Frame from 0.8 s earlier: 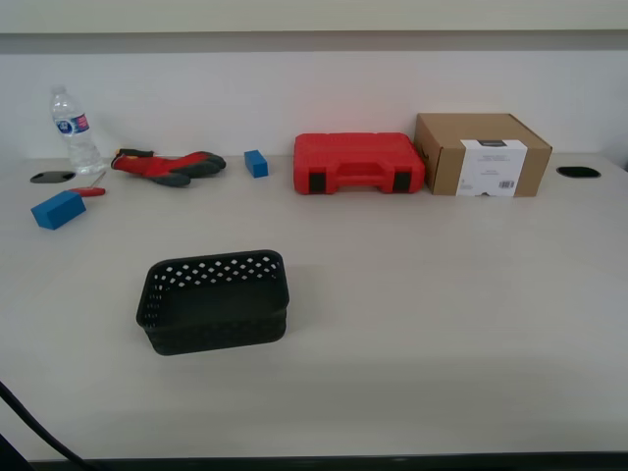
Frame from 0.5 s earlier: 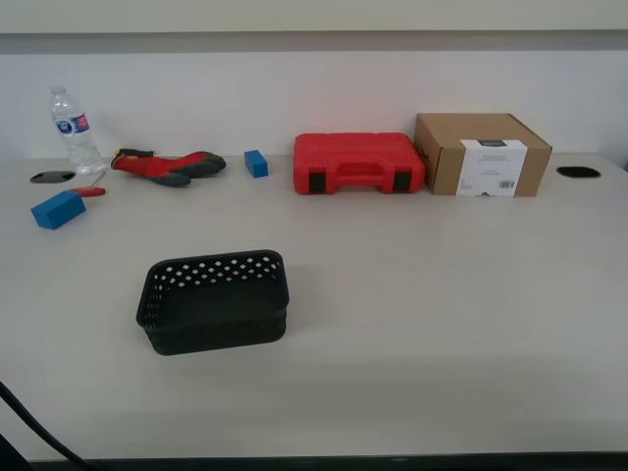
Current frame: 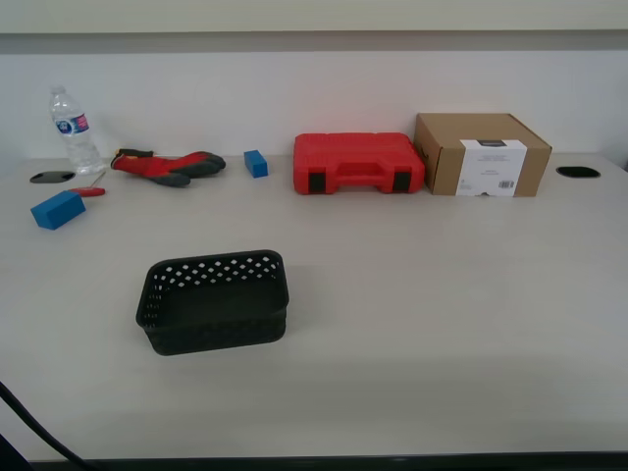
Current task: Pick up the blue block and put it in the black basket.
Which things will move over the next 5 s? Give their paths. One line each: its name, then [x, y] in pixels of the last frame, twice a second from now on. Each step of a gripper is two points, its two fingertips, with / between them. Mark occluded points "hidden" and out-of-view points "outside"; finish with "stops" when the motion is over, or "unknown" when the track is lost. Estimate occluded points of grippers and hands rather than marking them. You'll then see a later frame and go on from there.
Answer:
blue block: [58, 210] [58, 210] [58, 210] [58, 210] [65, 211] [101, 224] [166, 250] [209, 265] [209, 278] [210, 290] [210, 295]
robot's left gripper: outside [66, 56]/[66, 56] [39, 136]/[44, 138] [27, 185]/[66, 200] [52, 214]/[85, 223] [80, 161]/[98, 159] [206, 181]/[225, 187] [214, 270]/[233, 278] [201, 272]/[237, 287] [233, 263]/[233, 263] [233, 263]/[233, 263]

